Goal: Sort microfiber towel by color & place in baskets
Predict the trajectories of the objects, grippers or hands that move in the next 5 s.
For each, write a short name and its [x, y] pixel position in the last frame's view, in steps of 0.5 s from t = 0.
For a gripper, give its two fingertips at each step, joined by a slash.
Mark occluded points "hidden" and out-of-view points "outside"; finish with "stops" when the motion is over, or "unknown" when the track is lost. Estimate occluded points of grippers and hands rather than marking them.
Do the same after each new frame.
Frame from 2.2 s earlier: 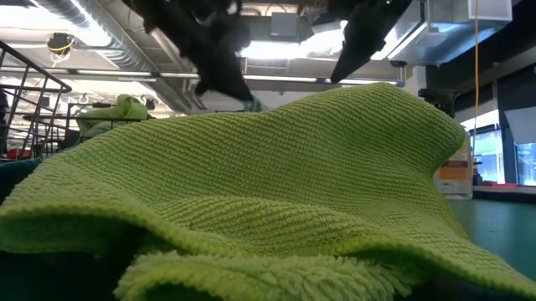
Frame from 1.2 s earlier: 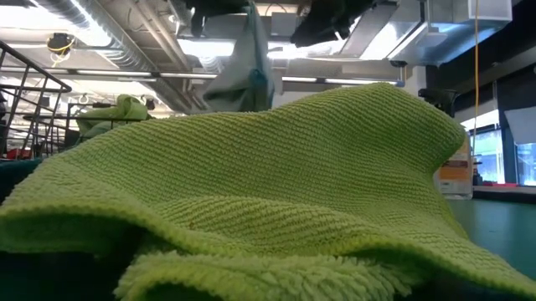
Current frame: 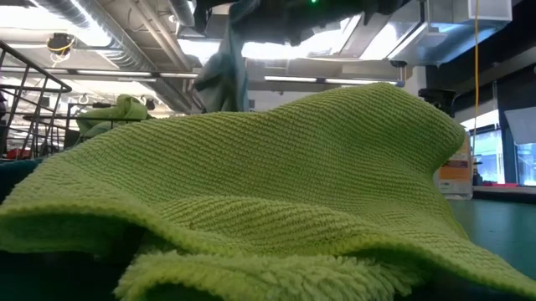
grey-blue towel: [224, 80] [221, 78] [222, 77] [229, 79] [253, 75] [307, 54] [379, 23] [423, 13] hidden hidden hidden
robot's left gripper: outside outside [247, 6]/[247, 6] [247, 8]/[247, 7] [245, 16]/[247, 9] [243, 22]/[245, 15] [241, 27]/[243, 20] stops
robot's right gripper: [236, 24]/[243, 31] [232, 10]/[236, 18] [234, 15]/[235, 16] [239, 27]/[239, 28] [268, 23]/[268, 23] outside outside outside outside outside outside

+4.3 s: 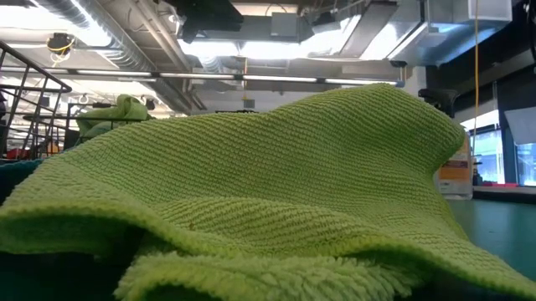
robot's left gripper: [240, 27]/[243, 20] [240, 27]/[243, 20] [240, 27]/[243, 20] [240, 27]/[243, 20] [240, 27]/[243, 20] [241, 24]/[243, 17] [242, 9]/[243, 1] [252, 55]/[256, 48] [253, 127]/[258, 127] [249, 156]/[254, 156] [243, 187]/[247, 188]

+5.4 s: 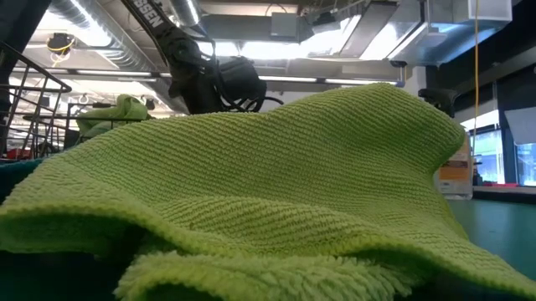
yellow towel: hidden hidden hidden [250, 110] [229, 32] [156, 6] [71, 22] [6, 71] [11, 92] [10, 115] [8, 134]
robot's left gripper: [242, 193]/[245, 194] [244, 191]/[244, 191] [254, 124]/[254, 124] [250, 65]/[250, 64] outside outside outside outside outside [31, 41]/[37, 27] [124, 23]/[126, 8]
robot's right gripper: outside outside outside outside/[408, 8] outside/[406, 11] outside/[405, 11] outside/[405, 11] outside/[405, 11] outside/[405, 11] outside/[405, 11] [407, 19]/[400, 29]

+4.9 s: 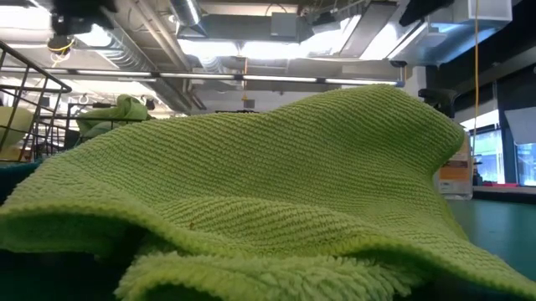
yellow towel: hidden hidden hidden hidden hidden hidden hidden hidden [345, 48] [317, 44] [340, 48]
robot's left gripper: [112, 28]/[115, 14] [137, 30]/[139, 15] [144, 49]/[146, 37] [145, 54]/[147, 42] [145, 54]/[147, 42] [146, 54]/[148, 42] [147, 53]/[149, 41] [173, 31]/[174, 17] outside outside outside
robot's right gripper: [408, 9]/[402, 22] [401, 63]/[391, 65] [388, 125]/[378, 122] [394, 172]/[379, 164] [396, 204]/[379, 192] [398, 203]/[395, 202] [396, 178]/[395, 178] [357, 60]/[356, 60] outside outside outside

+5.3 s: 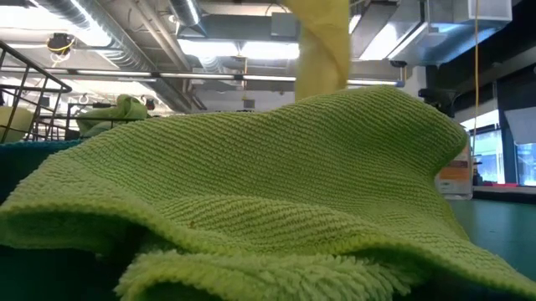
yellow towel: [322, 46] [332, 43] [305, 35] [322, 13] [306, 11] [307, 12] [297, 15] [223, 15] [112, 12] [29, 29] hidden

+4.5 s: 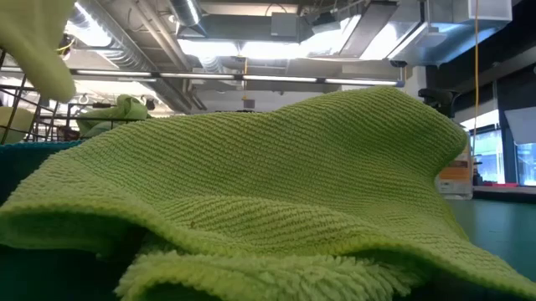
robot's right gripper: outside outside outside outside outside outside outside outside [301, 43]/[306, 52] [313, 107]/[322, 113] [304, 146]/[314, 150]

